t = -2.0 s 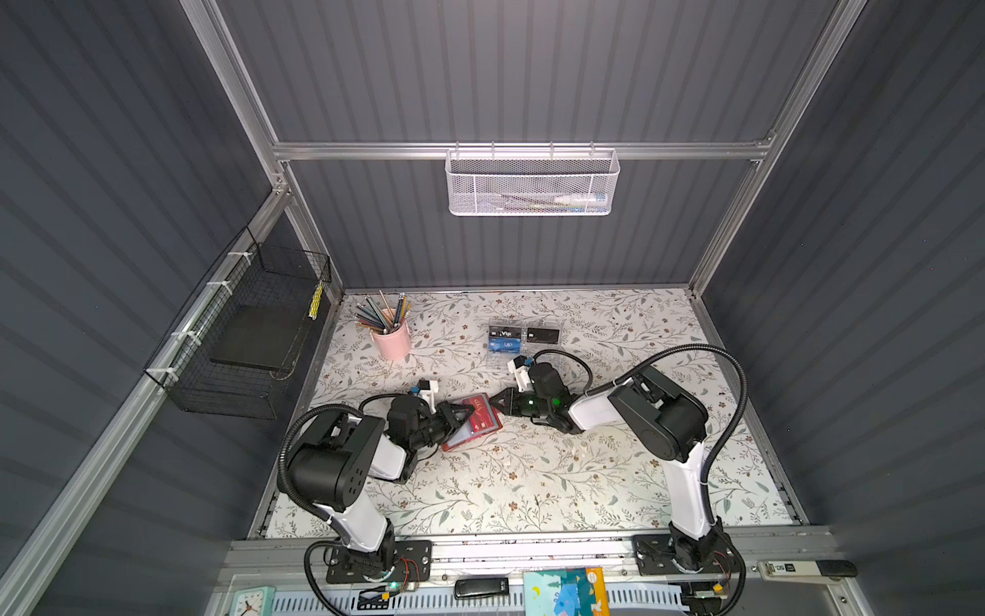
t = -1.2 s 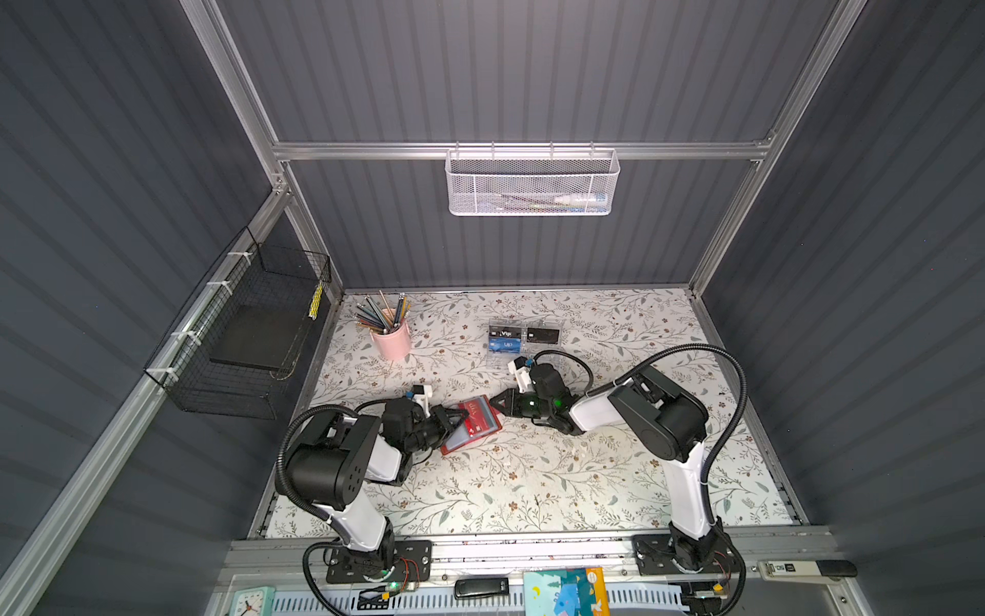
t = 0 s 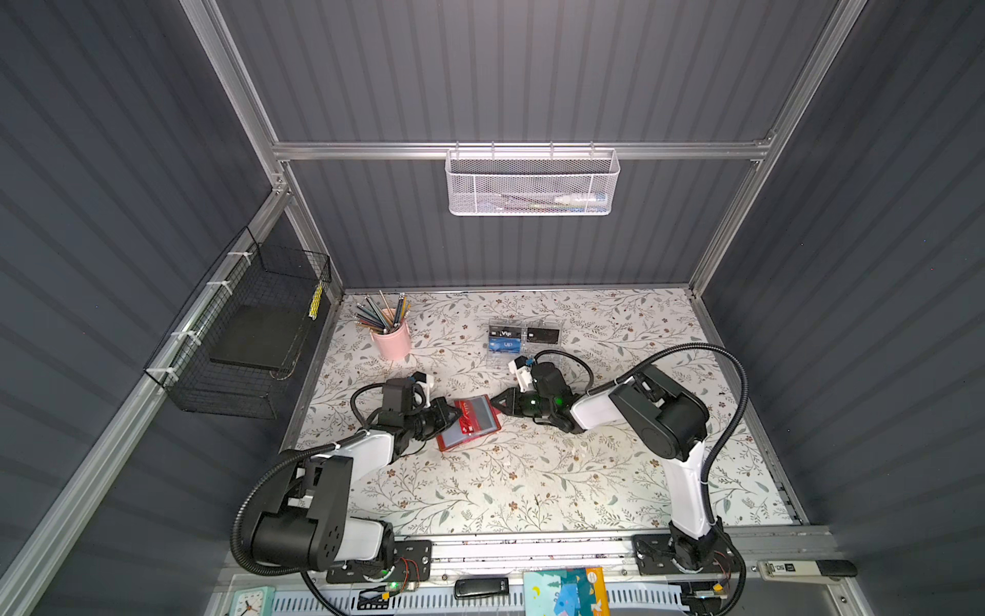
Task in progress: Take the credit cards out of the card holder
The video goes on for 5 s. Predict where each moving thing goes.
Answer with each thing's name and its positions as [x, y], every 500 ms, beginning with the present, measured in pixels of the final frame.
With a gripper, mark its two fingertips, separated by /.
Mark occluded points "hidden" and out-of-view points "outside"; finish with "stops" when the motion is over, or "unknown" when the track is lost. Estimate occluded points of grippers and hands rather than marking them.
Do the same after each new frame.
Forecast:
red credit card: [465, 417] [465, 414] [474, 394] [490, 359] hidden hidden hidden hidden hidden hidden hidden
robot's left gripper: [460, 412]/[461, 412] [459, 411]/[459, 411] [470, 395]/[470, 395] [487, 352]/[487, 353] [501, 331]/[501, 331] [505, 343]/[505, 343] [505, 354]/[505, 354] stops
robot's right gripper: [492, 404]/[495, 404] [505, 401]/[508, 402] [511, 405]/[517, 406] [526, 389]/[545, 392] [554, 375]/[582, 381] [561, 378]/[590, 385] [560, 373]/[590, 380] stops

